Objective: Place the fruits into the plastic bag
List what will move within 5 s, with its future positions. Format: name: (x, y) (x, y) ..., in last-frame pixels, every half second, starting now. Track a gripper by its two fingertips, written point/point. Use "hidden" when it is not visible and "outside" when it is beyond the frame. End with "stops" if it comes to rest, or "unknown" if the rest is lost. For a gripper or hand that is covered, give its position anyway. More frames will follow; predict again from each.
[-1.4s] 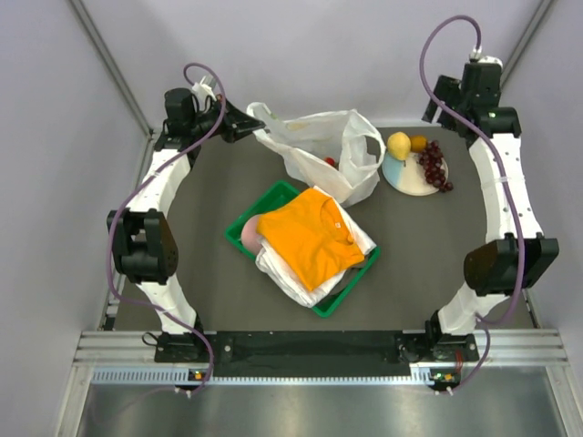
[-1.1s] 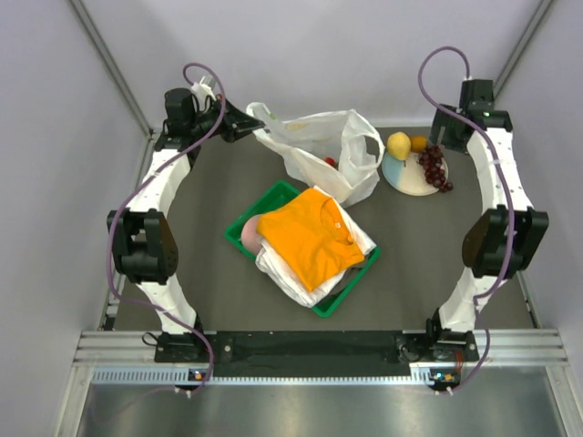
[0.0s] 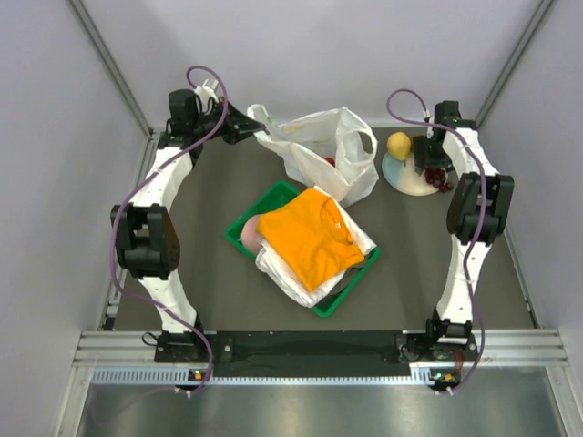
bunch of dark red grapes: (435, 167) (435, 168) (436, 168) (437, 169) (442, 166) (447, 163) (441, 151) (419, 105) (383, 81) (332, 112) (328, 138)
robot's left gripper: (264, 126)/(264, 126) (263, 124)/(263, 124) (263, 124)/(263, 124) (263, 124)/(263, 124) (263, 124)/(263, 124) (261, 127)/(261, 127) (260, 133)/(260, 133) (261, 139)/(261, 139) (262, 139)/(262, 139) (263, 139)/(263, 139) (264, 144)/(264, 144)
robot's right gripper: (422, 174)/(446, 171) (423, 170)/(446, 166) (425, 172)/(441, 170) (432, 171)/(442, 171) (439, 166)/(447, 166) (445, 156)/(451, 157) (445, 140)/(451, 142) (426, 102)/(432, 103) (383, 64)/(388, 64) (320, 103)/(325, 101) (327, 127)/(332, 125)

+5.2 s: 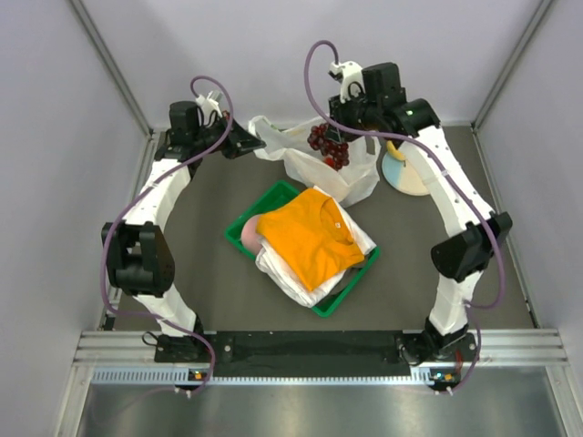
bunch of dark red grapes: (329, 146) (326, 151) (323, 156) (320, 161) hidden hidden hidden hidden (313, 171) stops
robot's right gripper: (326, 135)/(331, 132) (330, 126)/(335, 124) (322, 141)/(327, 139) (310, 162)/(314, 160) (306, 174)/(310, 172) (297, 178)/(318, 171) (294, 165)/(319, 157) (292, 149)/(318, 143) (287, 152)/(310, 147) (281, 127)/(307, 117) (311, 95)/(343, 89)

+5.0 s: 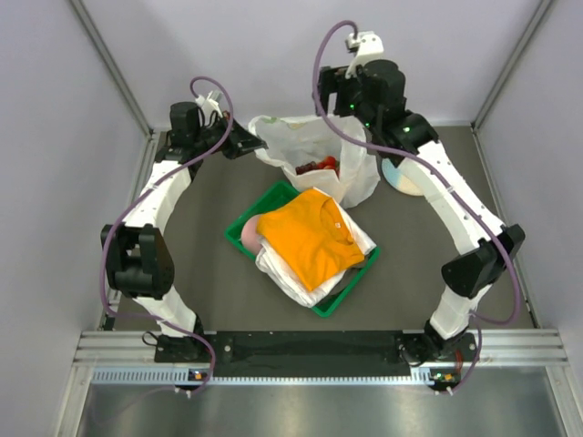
yellow pear: hidden hidden (398, 146) (398, 146) (398, 146) (398, 146) (398, 146) (398, 146) (401, 137) (405, 122) (407, 91)
robot's right gripper: (315, 93)/(348, 87) (385, 85)/(416, 92) (383, 125)/(409, 131) (385, 139)/(410, 144) (386, 146)/(413, 150) (388, 145)/(414, 151) (387, 141)/(412, 147) (386, 148)/(410, 154) (387, 151)/(406, 156) (393, 121)/(414, 126) (397, 93)/(419, 97)

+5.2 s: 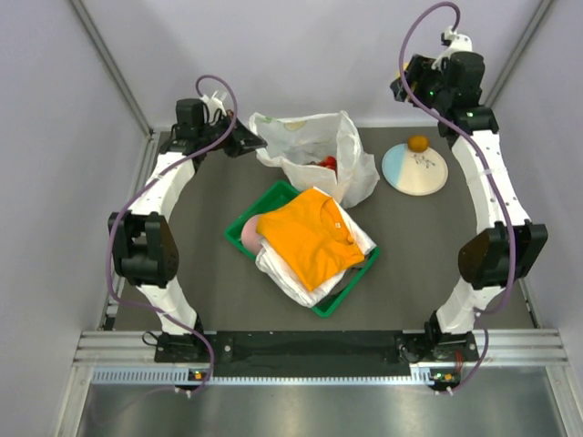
yellow pear: (408, 76) (359, 81) (300, 103) (302, 134) (313, 143) (347, 148) (346, 155) (342, 159) (340, 160) (339, 159) (335, 153)
robot's right gripper: (393, 85)/(416, 89) (346, 87)/(369, 84) (291, 118)/(311, 108) (293, 145)/(314, 136) (306, 154)/(328, 145) (335, 152)/(357, 146) (336, 167)/(357, 161) (336, 176)/(362, 168) (330, 177)/(358, 169) (326, 160)/(356, 154) (296, 154)/(324, 143)

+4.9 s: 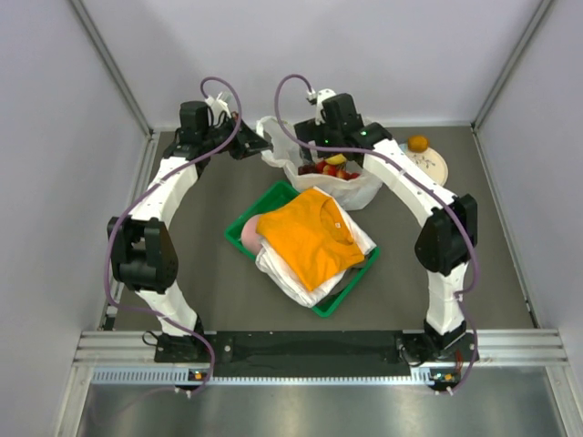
small orange-brown fruit: (418, 143) (418, 143) (418, 143) (418, 143) (418, 143) (418, 143) (418, 143) (418, 143) (418, 143) (419, 139) (424, 128)
robot's left gripper: (272, 145)/(272, 145) (272, 146)/(272, 146) (272, 146)/(272, 146) (272, 147)/(272, 147) (272, 146)/(272, 146) (270, 144)/(270, 144) (268, 142)/(268, 142) (264, 141)/(264, 141) stops
robot's right gripper: (302, 155)/(330, 144) (284, 122)/(314, 106) (329, 81)/(361, 76) (394, 86)/(426, 94) (397, 121)/(425, 130) (402, 134)/(428, 144) (408, 144)/(432, 154) (407, 146)/(432, 155) (406, 144)/(430, 154) (410, 144)/(427, 152) (414, 132)/(431, 140)

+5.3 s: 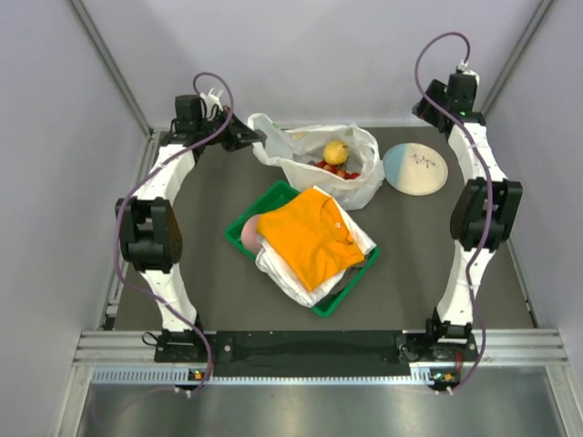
small orange-brown fruit: (426, 110) (380, 94) (331, 112) (311, 141) (330, 151) (342, 157) (343, 162) (346, 165) stops
robot's left gripper: (262, 138)/(262, 138) (266, 138)/(266, 138) (276, 141)/(276, 141) stops
robot's right gripper: (417, 110)/(434, 119) (377, 102)/(397, 107) (311, 112)/(330, 111) (302, 149)/(323, 146) (326, 156)/(347, 155) (336, 162)/(356, 159) (337, 170)/(357, 167) (331, 168)/(358, 163) (324, 147)/(352, 142) (296, 151)/(321, 141) (316, 105)/(345, 97)

